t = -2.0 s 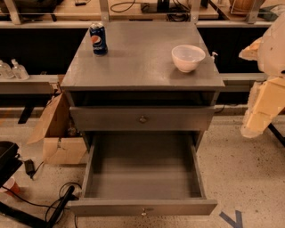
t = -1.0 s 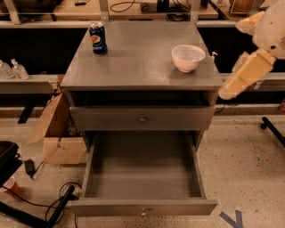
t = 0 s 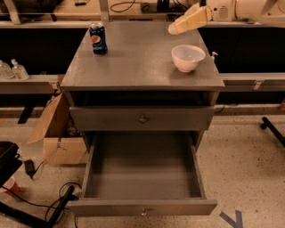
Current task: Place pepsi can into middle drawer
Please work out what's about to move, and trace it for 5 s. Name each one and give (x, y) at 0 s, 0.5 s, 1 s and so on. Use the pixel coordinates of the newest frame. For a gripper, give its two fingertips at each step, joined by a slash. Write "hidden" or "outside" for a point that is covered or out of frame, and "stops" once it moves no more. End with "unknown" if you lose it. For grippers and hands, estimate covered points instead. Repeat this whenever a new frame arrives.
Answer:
cream two-finger gripper: (171, 30)/(191, 8) (166, 30)/(186, 9) (151, 34)/(168, 18) (136, 37)/(151, 24) (120, 39)/(135, 28) (109, 40)/(125, 29) (98, 41)/(114, 30) (88, 39)/(105, 28) (85, 35)/(99, 27) (84, 32)/(96, 26) (85, 31)/(97, 25)

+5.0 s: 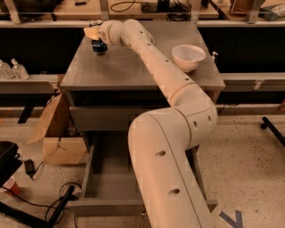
blue Pepsi can: (98, 37) (100, 33) (110, 29) (130, 38) (137, 41) (131, 75) (126, 105) (121, 125) (118, 134) (118, 152) (119, 157)
cream two-finger gripper: (85, 31)/(97, 25) (86, 27)/(100, 20) (95, 23)/(113, 13) (115, 32)/(134, 21) (122, 36)/(142, 24) (116, 73)/(132, 56) (111, 107)/(119, 88) (109, 130)/(114, 109) (106, 139)/(110, 119) (108, 156)/(112, 138) (109, 162)/(112, 145)

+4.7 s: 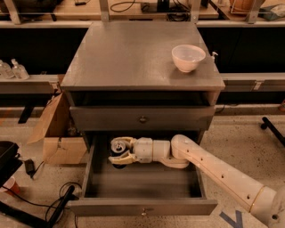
blue Pepsi can: (119, 155) (119, 159) (117, 165) (115, 171) (114, 173) (114, 173) (113, 174) stops
cream two-finger gripper: (109, 159)/(113, 141) (109, 163)/(112, 146) (108, 169)/(111, 153) (106, 174)/(110, 159) (105, 176)/(109, 161) (104, 175)/(108, 159) (105, 182)/(111, 154) (106, 190)/(114, 151) (109, 191)/(119, 149) (114, 192)/(126, 146) (118, 194)/(134, 144)

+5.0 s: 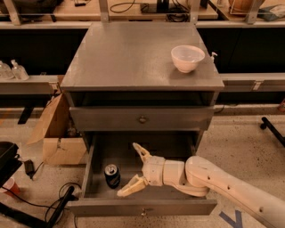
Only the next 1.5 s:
cream two-finger gripper: (118, 194)/(134, 144) (124, 189)/(142, 137) (131, 184)/(150, 130) (135, 180)/(155, 125)

